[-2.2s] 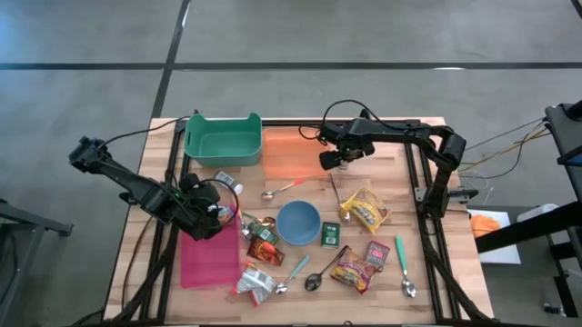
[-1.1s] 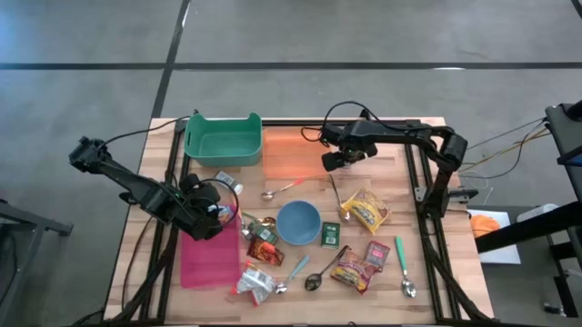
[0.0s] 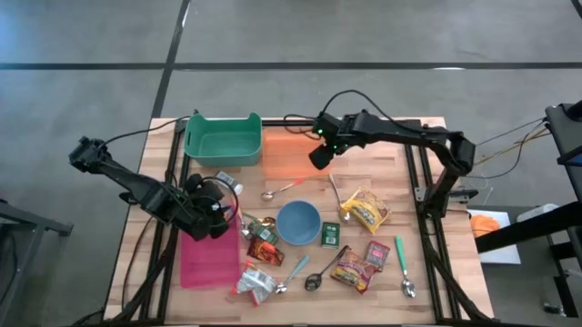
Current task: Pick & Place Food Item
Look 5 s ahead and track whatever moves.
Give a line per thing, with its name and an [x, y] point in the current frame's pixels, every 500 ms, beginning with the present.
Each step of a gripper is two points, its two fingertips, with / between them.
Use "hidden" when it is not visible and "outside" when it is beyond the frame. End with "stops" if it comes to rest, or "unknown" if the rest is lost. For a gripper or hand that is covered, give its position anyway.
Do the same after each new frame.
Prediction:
small glass jar: [334, 154] [326, 163] [319, 168] stops
robot's left gripper: [225, 196]/[231, 206] [238, 201]/[242, 214] [238, 201]/[241, 214] [237, 201]/[240, 214] [237, 202]/[240, 215] [236, 203]/[239, 216] stops
robot's right gripper: [322, 154]/[329, 148] [318, 165]/[324, 158] [314, 173]/[319, 166] [313, 174]/[320, 165] [311, 172]/[318, 162] [318, 164]/[327, 155] [338, 185]/[348, 175] [350, 199]/[357, 187] [347, 208]/[354, 197] [345, 214]/[350, 202] [346, 215]/[350, 203]

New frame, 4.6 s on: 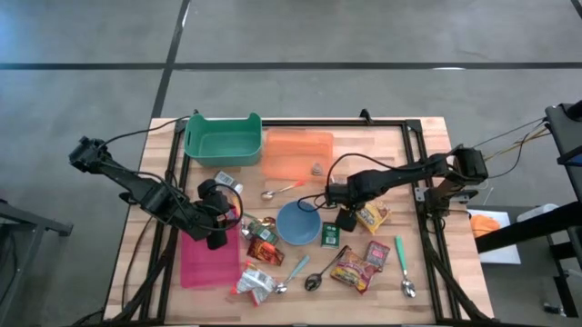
yellow snack bag: [366, 210] [366, 210] [366, 211] [364, 210] [353, 207] [345, 198] [334, 188] [317, 181] [310, 178] stops
robot's left gripper: [236, 207]/[238, 220] [235, 208]/[238, 220] [235, 208]/[238, 220] [235, 208]/[238, 220] [235, 208]/[238, 220] [238, 197]/[243, 209] [255, 199]/[260, 211] [272, 201]/[277, 213] [293, 200]/[301, 211] [301, 193]/[310, 203] [303, 192]/[307, 198]
robot's right gripper: [345, 214]/[350, 202] [346, 214]/[350, 202] [348, 208]/[349, 207] [346, 207]/[346, 207] [341, 200]/[342, 200] [338, 188]/[338, 188] [335, 171]/[335, 171] [316, 164]/[316, 164] [309, 162]/[309, 161] [306, 165]/[306, 165] [303, 169]/[303, 169]

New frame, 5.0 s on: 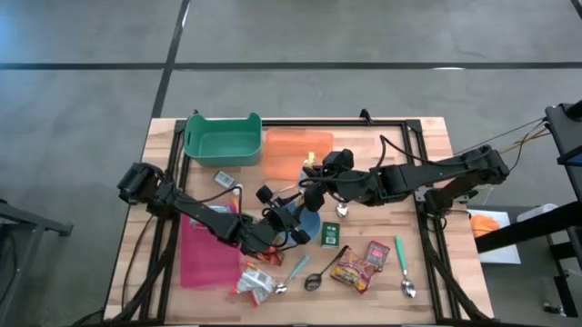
yellow snack bag: [306, 179] [305, 180] [302, 179] [293, 181] [276, 189] [253, 207] [230, 224] [219, 232] stops
robot's left gripper: [303, 192]/[307, 198] [304, 196]/[304, 196] [300, 193]/[300, 193] [296, 194]/[296, 194] [266, 193]/[266, 193] [228, 213]/[228, 213] [215, 234]/[215, 234] [210, 238]/[210, 238] [210, 238]/[210, 238] [209, 236]/[209, 236] [206, 233]/[206, 233]
robot's right gripper: [303, 169]/[303, 169] [303, 171]/[303, 171] [302, 174]/[303, 172] [300, 176]/[311, 161] [314, 178]/[325, 162] [319, 183]/[329, 168] [320, 187]/[331, 173] [321, 192]/[331, 178] stops

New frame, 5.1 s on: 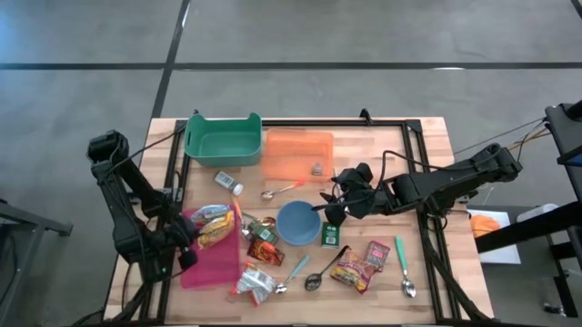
robot's left gripper: [205, 232]/[205, 232] [204, 227]/[204, 227] [203, 226]/[203, 227] [200, 220]/[208, 230] [198, 222]/[206, 231] [197, 224]/[204, 231] [193, 222]/[206, 233] [193, 219]/[205, 231] [198, 220]/[204, 227] [206, 223]/[210, 227] [207, 222]/[211, 228]

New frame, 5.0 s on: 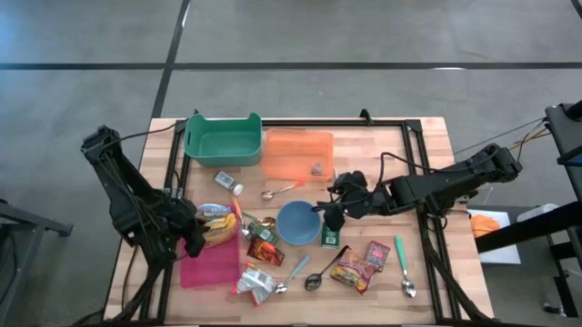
green-handled spoon: [404, 267] [404, 267] [404, 267] [404, 267] [404, 267] hidden hidden hidden [402, 262] [390, 252] [365, 238]
robot's left gripper: [207, 222]/[211, 228] [211, 214]/[215, 220] [212, 217]/[216, 222] [213, 218]/[215, 224] [213, 218]/[216, 224] [214, 220]/[217, 226] [214, 220]/[217, 227] [215, 222]/[218, 228] [215, 222]/[218, 228] [220, 225]/[222, 231] [231, 215]/[234, 221]
robot's right gripper: [317, 203]/[327, 191] [327, 206]/[338, 195] [355, 217]/[369, 209] [381, 240]/[397, 234] [396, 254]/[412, 247] [399, 267]/[415, 261] [398, 269]/[412, 264] [402, 269]/[405, 267] [404, 265]/[405, 264] [390, 252]/[391, 251] [354, 236]/[354, 234]

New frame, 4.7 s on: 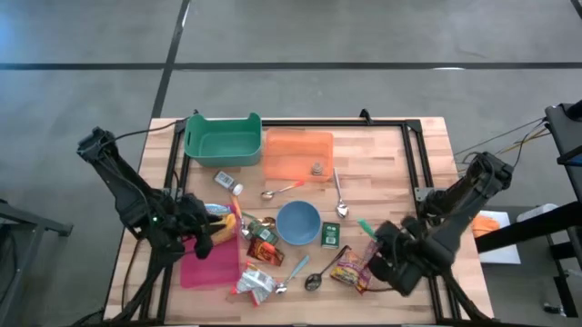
green-handled spoon: [383, 245] [353, 233] [329, 230] [310, 231] [292, 228] [287, 224] [290, 220] [286, 215] [274, 200] [247, 165] [230, 135]
robot's left gripper: [224, 219]/[226, 225] [239, 211]/[242, 217] [255, 206]/[257, 216] [260, 204]/[264, 216] [267, 218]/[270, 230] [270, 228]/[272, 239] [274, 234]/[275, 240] [273, 234]/[273, 235] [261, 211]/[261, 213] [231, 169]/[232, 171] [216, 142]/[217, 144]
robot's right gripper: [377, 244]/[378, 242] [335, 231]/[335, 229] [323, 232]/[323, 230] [309, 234]/[309, 233] [290, 225]/[289, 223] [287, 220]/[286, 218] [286, 219]/[285, 218] [284, 220]/[282, 213] [281, 222]/[283, 203] [298, 230]/[306, 208] [309, 227]/[317, 206]

